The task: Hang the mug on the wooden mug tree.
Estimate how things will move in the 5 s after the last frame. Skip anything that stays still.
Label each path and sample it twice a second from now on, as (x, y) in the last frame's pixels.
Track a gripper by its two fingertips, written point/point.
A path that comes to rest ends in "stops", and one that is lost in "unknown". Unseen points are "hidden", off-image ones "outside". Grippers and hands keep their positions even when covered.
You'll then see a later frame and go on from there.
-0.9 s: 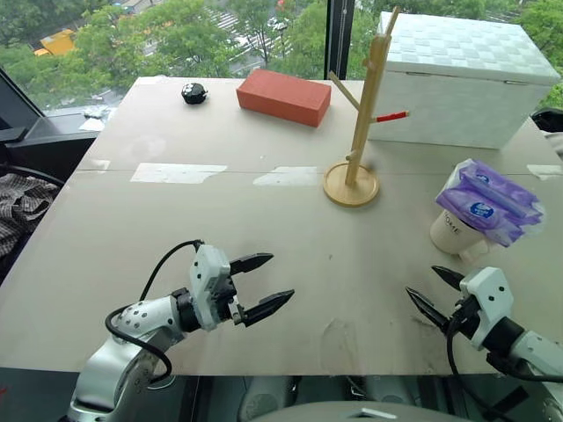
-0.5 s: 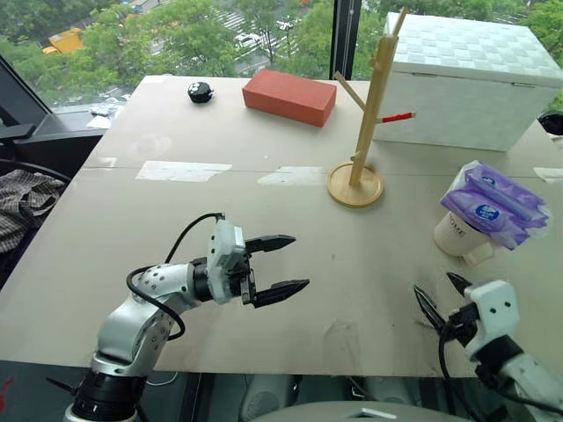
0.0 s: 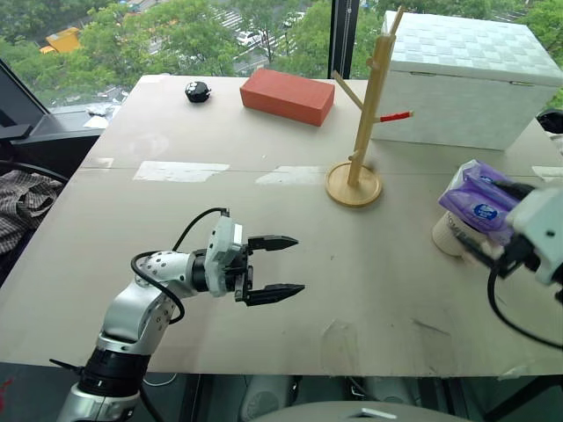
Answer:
purple tissue pack: (491, 201) (491, 201) (489, 181) (545, 203) (552, 232) (544, 255) (544, 255) (544, 255) (544, 255) hidden (544, 255)
pale pink mug with HOME lettering: (465, 224) (465, 224) (465, 224) (465, 224) (465, 224) (465, 224) (460, 227) (445, 203) (408, 146) (376, 147) (379, 153)
left gripper: (299, 242)/(305, 287) (301, 247)/(310, 295) (304, 246)/(314, 296) (309, 238)/(319, 290) (311, 235)/(320, 286) (314, 236)/(321, 288) (313, 237)/(322, 289) (285, 216)/(303, 259) (257, 207)/(281, 244) (245, 208)/(272, 245) (251, 205)/(277, 242)
right gripper: (451, 229)/(493, 182) (447, 215)/(485, 188) (459, 190)/(480, 176) outside outside (464, 260)/(512, 250) (478, 240)/(502, 235) (480, 202)/(486, 198) (440, 135)/(445, 129) (391, 122)/(395, 115) (418, 147)/(435, 128)

